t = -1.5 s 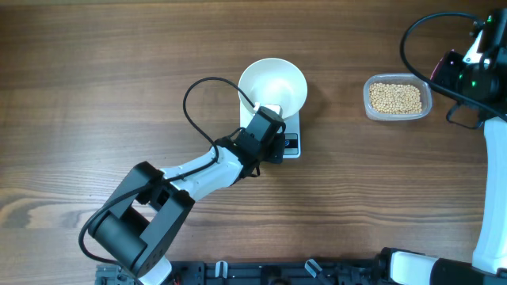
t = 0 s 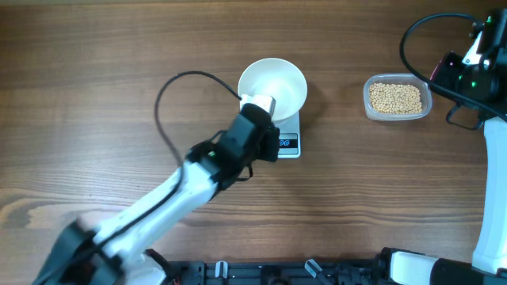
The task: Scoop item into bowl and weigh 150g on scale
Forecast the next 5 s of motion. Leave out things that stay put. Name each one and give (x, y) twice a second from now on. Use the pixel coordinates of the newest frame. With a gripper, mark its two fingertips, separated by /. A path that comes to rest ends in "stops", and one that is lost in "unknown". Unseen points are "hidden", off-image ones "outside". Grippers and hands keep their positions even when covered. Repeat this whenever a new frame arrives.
pink plastic scoop: (443, 70) (427, 75) (412, 80) (412, 80) (414, 74) (417, 62) (419, 57) (418, 59) stops
robot's left gripper: (274, 132)/(274, 132) (181, 108)/(181, 108) (68, 118)/(90, 88) (62, 128)/(85, 92) (69, 125)/(92, 91) (158, 122)/(192, 107) (246, 138)/(281, 144) (271, 146)/(271, 146) (276, 144)/(276, 144) stops
robot's right gripper: (449, 79)/(449, 79) (438, 82)/(439, 82) (420, 84)/(421, 84) (420, 84)/(421, 84) (422, 78)/(422, 78) (424, 66)/(425, 66) stops

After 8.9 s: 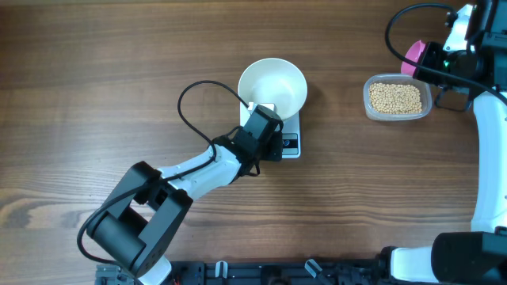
robot's left gripper: (276, 142)/(276, 142) (276, 142)/(276, 142) (277, 143)/(277, 143) (278, 141)/(279, 141) (276, 142)/(276, 142) (275, 142)/(275, 142) (275, 142)/(275, 142) (275, 142)/(275, 142) (276, 142)/(276, 142) (272, 123)/(272, 123) (103, 121)/(124, 103)

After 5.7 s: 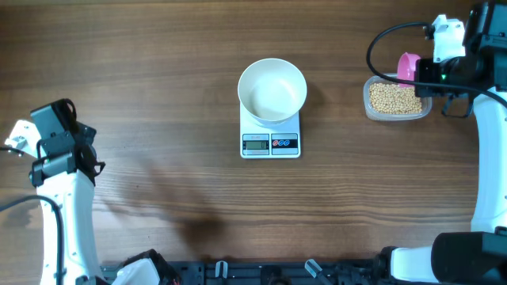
pink plastic scoop: (413, 71) (419, 70) (427, 65) (430, 65) (412, 79) (413, 91) (412, 98) (407, 99) (402, 100) stops
robot's left gripper: (48, 173)/(69, 135) (46, 168)/(66, 129) (51, 160)/(71, 122) (85, 156)/(106, 121) (97, 148)/(122, 118) (99, 147)/(124, 117) (100, 148)/(124, 118) stops
robot's right gripper: (422, 78)/(422, 78) (426, 76)/(427, 76) (442, 75)/(442, 75) (430, 72)/(430, 72) (420, 82)/(420, 81) (422, 90)/(422, 90) (407, 102)/(407, 102) (409, 107)/(409, 107) (404, 111)/(404, 111) (407, 114)/(407, 114) (409, 116)/(409, 116)

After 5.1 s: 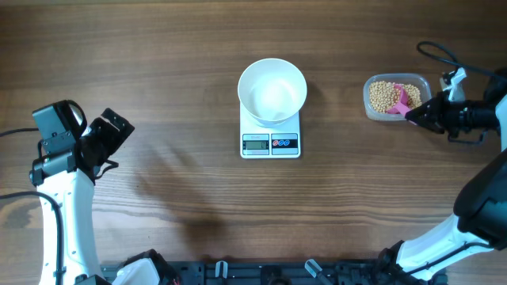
pink plastic scoop: (400, 101) (403, 101) (407, 97) (410, 96) (412, 94) (408, 92) (374, 83) (339, 79) (302, 76) (288, 79) (287, 82)
robot's right gripper: (406, 117)/(407, 117) (411, 116)/(411, 116) (423, 116)/(423, 116) (427, 115)/(428, 115) (433, 117)/(433, 117) (430, 115)/(430, 115) (398, 104)/(398, 104) (351, 103)/(351, 103) (320, 101)/(320, 101) (310, 92)/(310, 92) (299, 100)/(299, 100)

